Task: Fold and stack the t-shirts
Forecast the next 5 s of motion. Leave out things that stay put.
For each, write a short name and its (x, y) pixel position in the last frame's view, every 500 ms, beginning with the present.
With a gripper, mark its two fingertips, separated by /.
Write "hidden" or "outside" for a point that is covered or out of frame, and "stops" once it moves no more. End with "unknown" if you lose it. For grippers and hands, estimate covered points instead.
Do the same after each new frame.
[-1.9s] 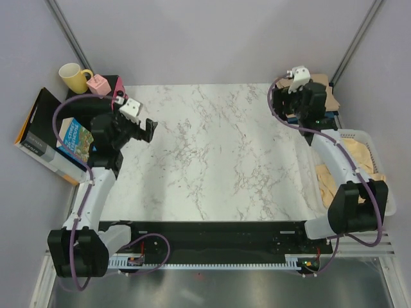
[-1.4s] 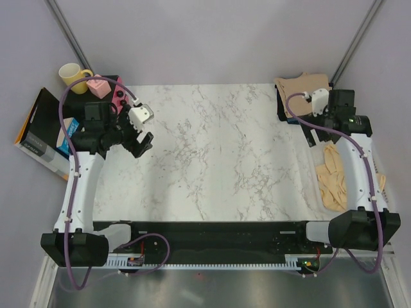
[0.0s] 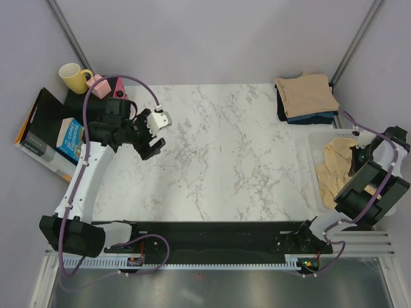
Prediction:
pale yellow t-shirt: (347, 172) (350, 127) (289, 98) (249, 125) (255, 166) (256, 171) (256, 170) (253, 167) (245, 161) (236, 156) (226, 146)
robot's left gripper: (151, 133)/(160, 151) (157, 137)/(165, 154) (157, 127)/(164, 138) (154, 131)/(162, 143) (163, 136)/(170, 150) (201, 158)/(202, 173) (213, 144)/(215, 157) (214, 158)/(214, 158) (199, 138)/(199, 138) (160, 114)/(160, 114) (146, 123)/(146, 123)
robot's right gripper: (350, 173)/(350, 173) (381, 77)/(381, 77) (305, 43)/(305, 43) (286, 78)/(286, 78) (277, 128)/(277, 128) (282, 121)/(282, 121) (281, 121)/(281, 121) (281, 118)/(281, 118) (283, 117)/(283, 117) (279, 123)/(279, 123) (267, 112)/(267, 112)

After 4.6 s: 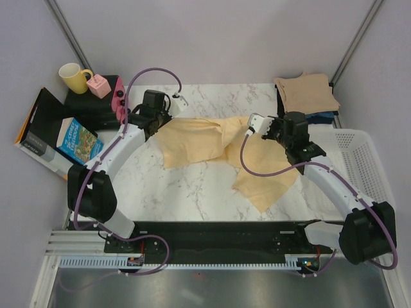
pale yellow t-shirt: (234, 154) (223, 143) (214, 94) (211, 119) (225, 158) (225, 158) (225, 158) (225, 158) (225, 158) (223, 158) (219, 156)
robot's left gripper: (154, 118)/(154, 118) (142, 116)/(142, 116) (130, 63)/(130, 63) (149, 130)/(149, 130) (159, 168)/(159, 178) (161, 147)/(163, 159) (164, 149)/(167, 159) (166, 151)/(169, 160) (165, 155)/(169, 164) (167, 161)/(167, 161) (159, 155)/(159, 155)
robot's right gripper: (275, 119)/(275, 119) (265, 106)/(265, 106) (274, 47)/(274, 47) (269, 117)/(269, 117) (285, 185)/(279, 164) (261, 158)/(265, 140) (236, 151)/(241, 136) (233, 154)/(238, 139) (229, 161)/(230, 155) (235, 153)/(235, 153) (250, 130)/(250, 130)

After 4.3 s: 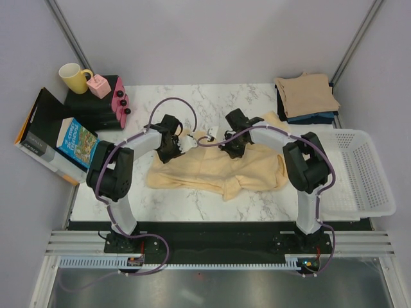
pale yellow t-shirt: (225, 158) (220, 156) (216, 154) (214, 153) (215, 153) (220, 149) (223, 133) (216, 99) (211, 74) (212, 53) (239, 66)
robot's left gripper: (167, 161)/(167, 161) (162, 157)/(162, 157) (155, 154)/(155, 154) (154, 152)/(154, 152) (152, 151)/(152, 151) (156, 145)/(156, 145) (165, 104)/(165, 104) (129, 65)/(129, 65) (100, 41)/(100, 41) (91, 17)/(91, 17) (102, 48)/(102, 48)
robot's right gripper: (232, 157)/(232, 157) (241, 133)/(241, 133) (270, 162)/(270, 162) (280, 198)/(280, 198) (283, 199)/(283, 199) (280, 185)/(280, 185) (275, 141)/(275, 141) (297, 66)/(297, 66) (311, 33)/(311, 33) outside outside

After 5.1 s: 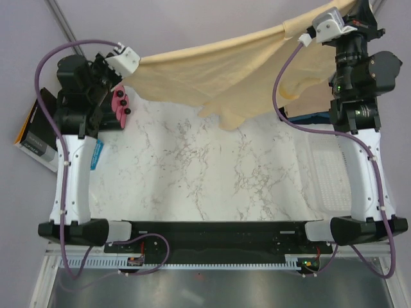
pale yellow t-shirt: (247, 71) (250, 115) (246, 152) (217, 156) (211, 157) stops
robot's left gripper: (108, 61)/(108, 61) (112, 109)/(112, 109) (140, 136)/(140, 136) (125, 135)/(134, 147) (122, 128)/(135, 143) (155, 165)/(155, 183) (147, 183)/(143, 200) (139, 171)/(138, 185) (140, 176)/(140, 176) (147, 169)/(147, 169) (145, 169)/(145, 169)
robot's right gripper: outside outside (300, 48)/(300, 48) (256, 84)/(263, 70) (260, 92)/(267, 75) (257, 178)/(251, 161) (260, 203)/(249, 186) (255, 209)/(243, 192) (257, 218)/(244, 202) (245, 219)/(235, 205) (241, 192)/(241, 192)

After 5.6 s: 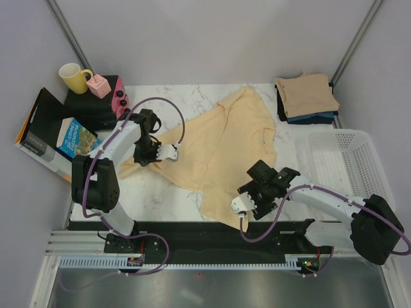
pale yellow t-shirt: (214, 156) (215, 154) (217, 151) (216, 133) (208, 142) (229, 155) (236, 157) stops
robot's left gripper: (144, 166)/(144, 166) (146, 161)/(146, 161) (150, 161)/(150, 161) (158, 132)/(158, 132) (152, 170)/(152, 170) (152, 189)/(150, 193) (178, 180)/(176, 185) (182, 189)/(181, 193) (188, 188)/(187, 192) (187, 189)/(186, 193) (186, 187)/(186, 187)
robot's right gripper: (261, 208)/(250, 192) (249, 210)/(241, 195) (245, 188)/(245, 188) (252, 122)/(252, 122) (279, 85)/(279, 85) (272, 79)/(272, 79) (264, 85)/(264, 85) (262, 87)/(262, 87) stops

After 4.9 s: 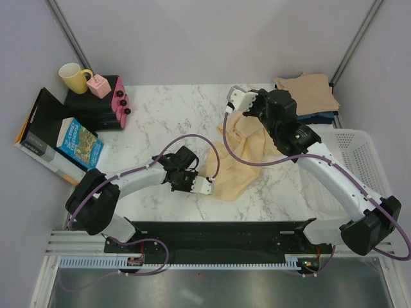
pale yellow t-shirt: (236, 157) (234, 156) (222, 129) (212, 89) (209, 50) (219, 64) (225, 120) (224, 148) (216, 31) (220, 89) (215, 140)
robot's left gripper: (186, 186)/(185, 188) (188, 165)/(188, 165) (147, 91)/(147, 91) (112, 57)/(112, 57) outside (115, 50)/(115, 50) (103, 95)/(103, 95) (140, 81)/(140, 81) outside (145, 135)/(145, 135) (149, 172)/(149, 172)
robot's right gripper: (261, 89)/(261, 89) (262, 90)/(262, 90) (268, 78)/(268, 78) (291, 29)/(291, 29) outside (318, 17)/(318, 17) (342, 45)/(342, 45) (282, 55)/(282, 55) outside (279, 127)/(279, 127) (283, 172)/(283, 172)

